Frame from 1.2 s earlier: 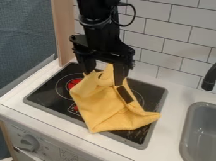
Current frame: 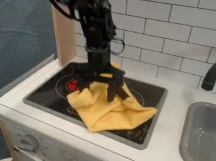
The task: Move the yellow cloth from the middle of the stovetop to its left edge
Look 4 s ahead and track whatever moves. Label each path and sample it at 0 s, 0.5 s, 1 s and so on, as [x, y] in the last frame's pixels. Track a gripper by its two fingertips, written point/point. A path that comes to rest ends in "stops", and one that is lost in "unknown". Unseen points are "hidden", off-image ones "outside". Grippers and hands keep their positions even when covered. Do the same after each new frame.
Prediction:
yellow cloth: [109, 103] [110, 104] [109, 99] [95, 88] [78, 82] [69, 87] [61, 92] stops
black robot gripper: [84, 93]/[110, 102] [88, 98]/[115, 107] [88, 95]/[115, 104] [74, 83]/[101, 91] [58, 79]/[85, 85] [48, 86]/[76, 90] [38, 93]/[67, 95] [41, 84]/[69, 83] [38, 65]/[68, 64]

